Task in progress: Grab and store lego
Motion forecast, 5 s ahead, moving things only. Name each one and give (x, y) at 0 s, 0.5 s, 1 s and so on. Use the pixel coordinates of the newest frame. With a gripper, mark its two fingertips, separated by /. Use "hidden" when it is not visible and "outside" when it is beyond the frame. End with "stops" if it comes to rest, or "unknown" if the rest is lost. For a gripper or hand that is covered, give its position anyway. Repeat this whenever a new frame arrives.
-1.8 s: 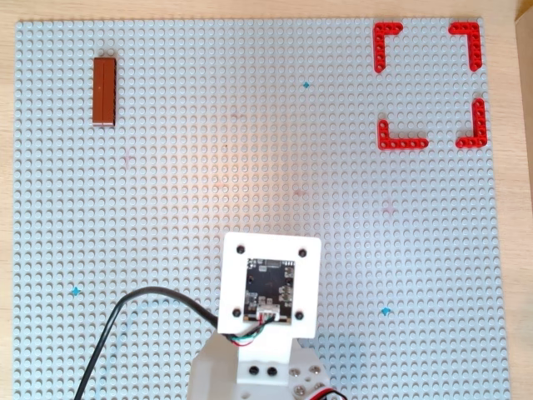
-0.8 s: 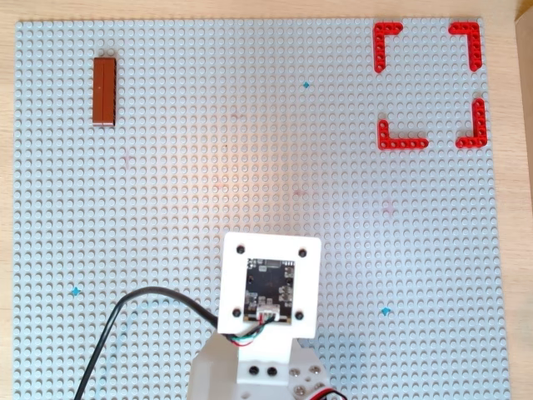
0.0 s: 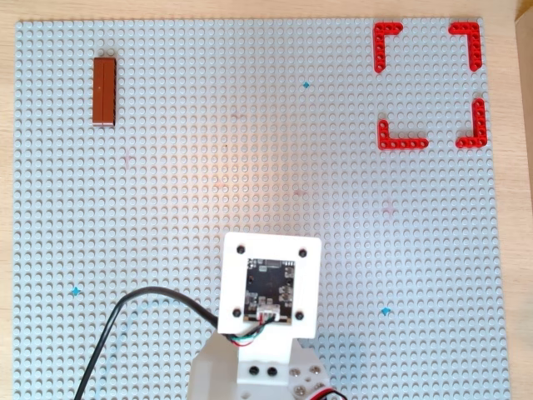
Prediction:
white robot gripper: (257, 345)/(268, 345) (221, 301)/(233, 301) (172, 239)/(185, 238) (78, 119)/(93, 118) (49, 91)/(71, 89) (63, 94)/(104, 90) (76, 91)/(118, 86) (91, 94)/(135, 89) (93, 94)/(125, 91) (89, 90)/(112, 89) (65, 72)/(89, 69)

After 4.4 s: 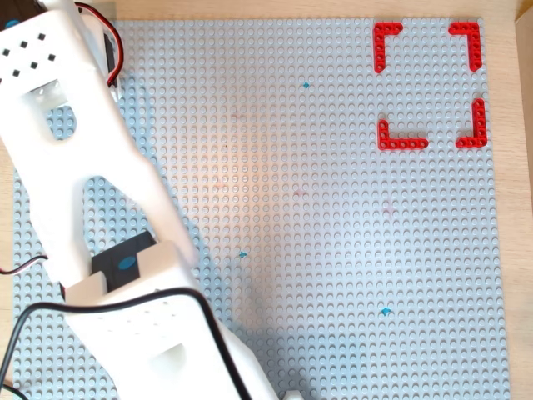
white robot gripper: (94, 94)/(117, 93) (70, 75)/(94, 73) (70, 59)/(96, 56) (175, 46)/(203, 44) (370, 56)/(398, 55) (427, 75)/(453, 75) (418, 86)/(442, 85) (414, 88)/(446, 87) (388, 91)/(424, 90) (356, 95)/(394, 94) (324, 171)/(353, 171)

